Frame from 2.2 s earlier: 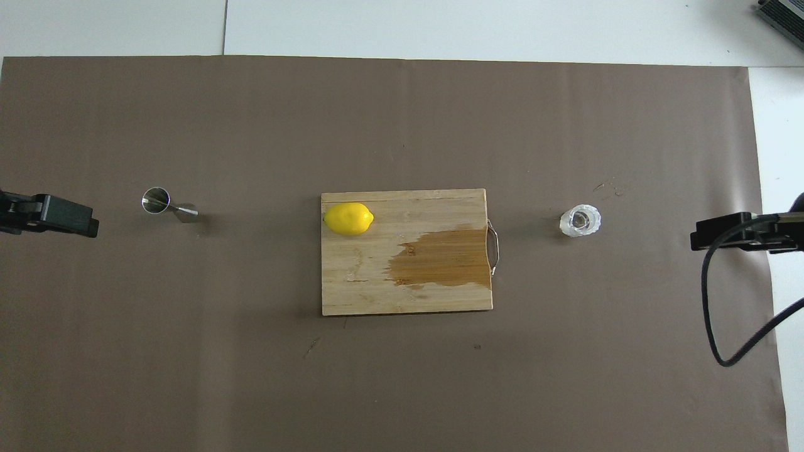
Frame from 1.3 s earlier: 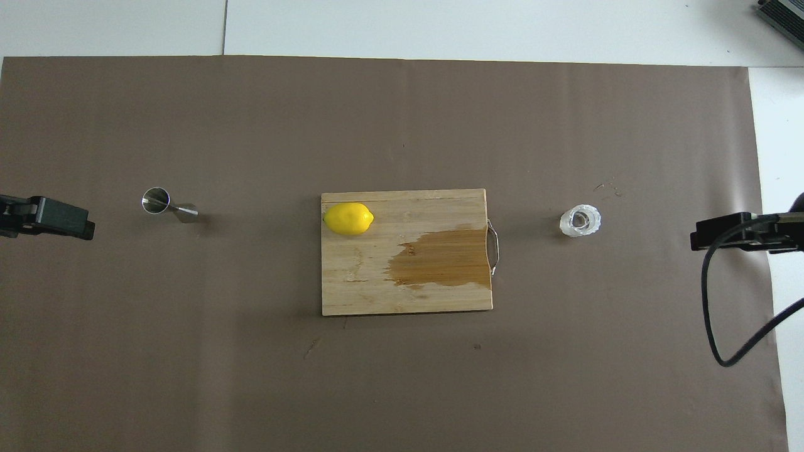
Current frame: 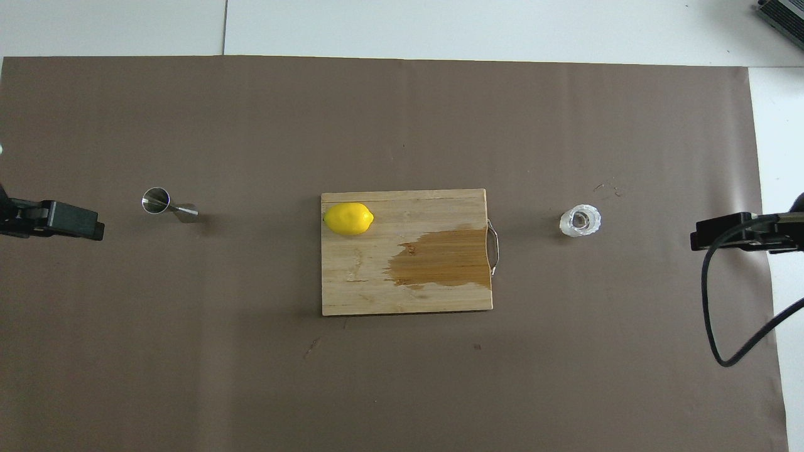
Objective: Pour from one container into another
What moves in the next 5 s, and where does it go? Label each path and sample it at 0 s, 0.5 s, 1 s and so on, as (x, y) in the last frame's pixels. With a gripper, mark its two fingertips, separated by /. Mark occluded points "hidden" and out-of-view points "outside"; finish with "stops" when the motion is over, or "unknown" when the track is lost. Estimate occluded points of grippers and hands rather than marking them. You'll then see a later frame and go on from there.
robot's left gripper: (94, 230)/(24, 229) (101, 232)/(34, 231) (129, 246)/(82, 262) (171, 228)/(138, 273) (153, 210)/(128, 260) (152, 186)/(133, 238) (159, 174)/(145, 222) stops

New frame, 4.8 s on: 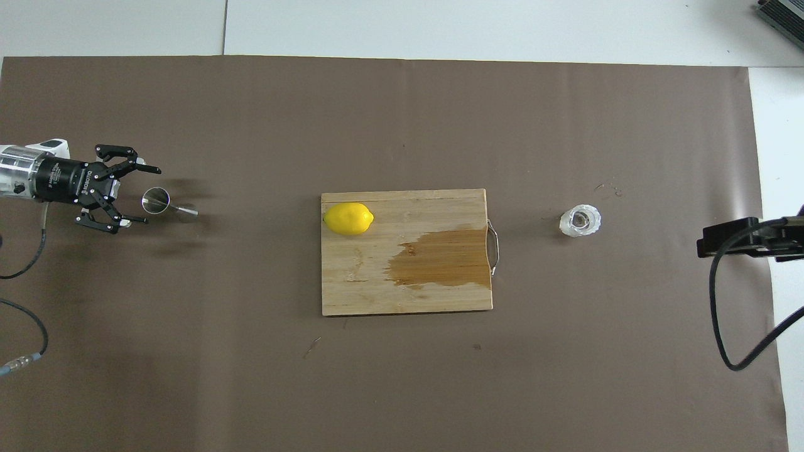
steel jigger: (168, 205) (168, 205) (168, 205) (168, 205) (169, 203) (174, 200) (218, 206) (269, 214) (343, 221) (416, 235) (434, 255)
robot's left gripper: (155, 171)/(144, 217) (157, 172)/(146, 218) (159, 173)/(148, 219) (161, 173)/(151, 218) (165, 184)/(160, 208) (167, 183)/(162, 207) (197, 183)/(190, 208) (260, 192)/(250, 218) (331, 201)/(323, 229) (411, 213)/(409, 240) (433, 238)/(435, 263)

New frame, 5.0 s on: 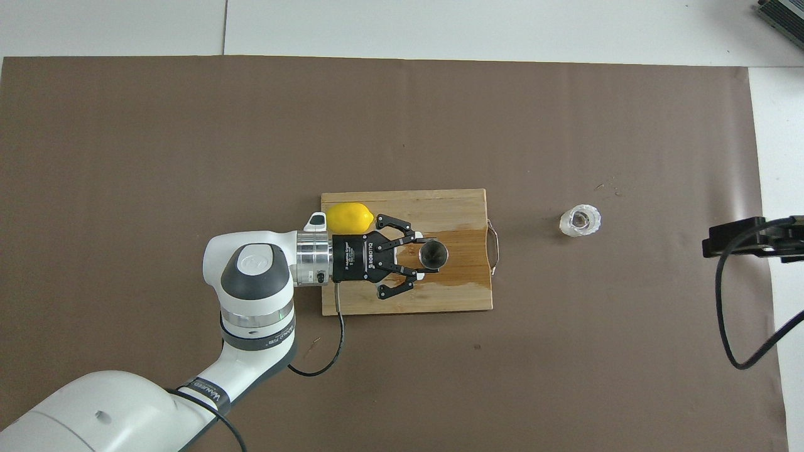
clear shot glass: (580, 221) (580, 221) (580, 221) (580, 221) (580, 221) (580, 221) (580, 221) (580, 221) (580, 221) (579, 220) (555, 210)
robot's left gripper: (434, 237)/(435, 263) (428, 236)/(431, 261) (435, 241)/(439, 266) (435, 241)/(439, 266) (429, 225)/(436, 274) (430, 214)/(427, 270) (383, 221)/(359, 274) (351, 248)/(310, 275) (296, 235)/(247, 240) (237, 230)/(178, 231) (197, 227)/(129, 230)
robot's right gripper: (782, 254)/(709, 249) (777, 245)/(705, 249) (756, 206)/(701, 244) (713, 195)/(681, 247) (666, 191)/(659, 246) (618, 194)/(622, 243) (598, 204)/(604, 249) (586, 206)/(589, 249) (577, 206)/(578, 249) (573, 207)/(572, 238) (554, 197)/(552, 222)

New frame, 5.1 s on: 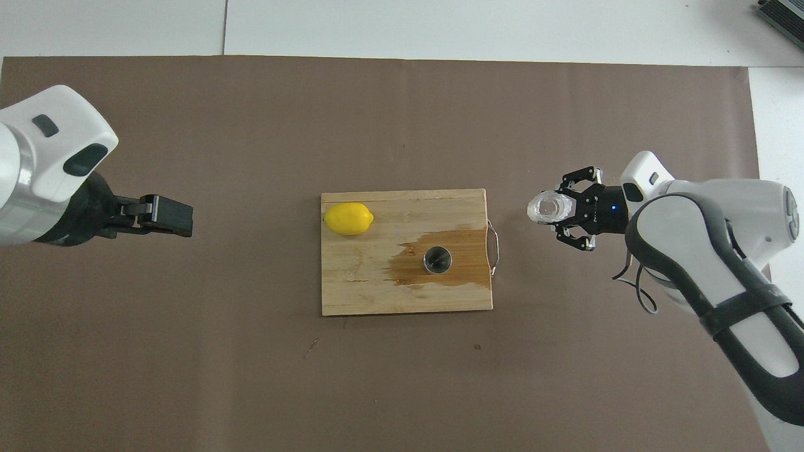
clear shot glass: (548, 207) (512, 216) (478, 229) hidden (479, 246) (471, 250) (471, 249) (471, 249) (470, 249) (464, 250) (459, 252)
robot's left gripper: (189, 227)/(120, 229) (129, 220)/(56, 223) (137, 226)/(64, 227) (125, 232)/(50, 228) (135, 230)/(61, 229) (133, 235)/(59, 233) (131, 235)/(57, 234) (128, 234)/(54, 233) (123, 229)/(51, 231) stops
robot's right gripper: (542, 195)/(540, 220) (509, 204)/(506, 230) (483, 215)/(477, 242) (473, 230)/(469, 257) (472, 234)/(468, 261) (469, 236)/(467, 263) (469, 233)/(469, 259) (469, 233)/(468, 259) (469, 233)/(469, 259) (465, 236)/(462, 262) (457, 236)/(453, 262)

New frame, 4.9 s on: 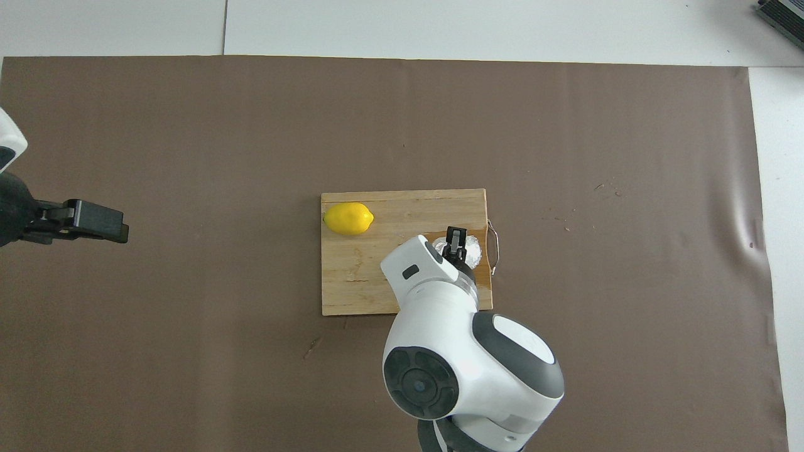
clear shot glass: (457, 252) (468, 248) (486, 242) (527, 236) (576, 238) (594, 247) (595, 256) stops
robot's right gripper: (458, 236)/(454, 263) (465, 232)/(459, 258) (485, 229)/(480, 256) (524, 221)/(522, 248) (571, 224)/(572, 249) (592, 235)/(592, 260) (588, 243)/(587, 268) (603, 224)/(600, 270) (625, 202)/(612, 252) (654, 152)/(627, 205) (691, 134)/(648, 168)

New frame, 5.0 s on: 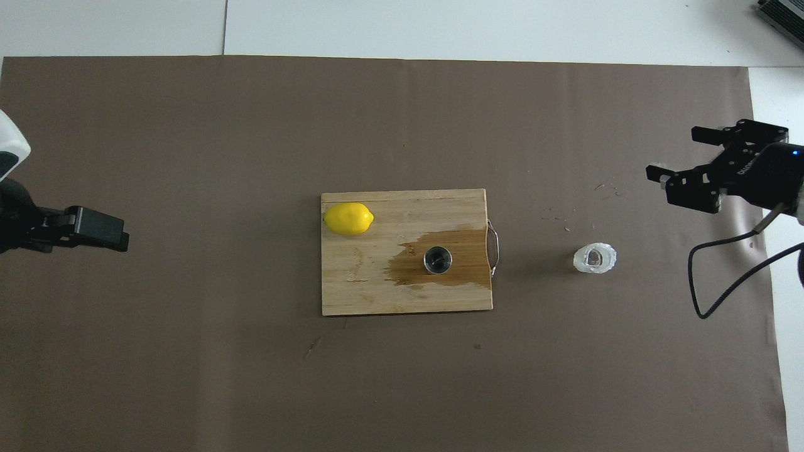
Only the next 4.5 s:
robot's left gripper: (120, 236)/(48, 238) (113, 253)/(40, 255) stops
robot's right gripper: (691, 134)/(648, 170) (723, 128)/(668, 145) (736, 143)/(667, 137) (767, 165)/(692, 152) (765, 175)/(690, 163) (766, 182)/(690, 170) (760, 190)/(684, 179) (770, 197)/(694, 188) (767, 204)/(691, 196) (769, 217)/(693, 212)

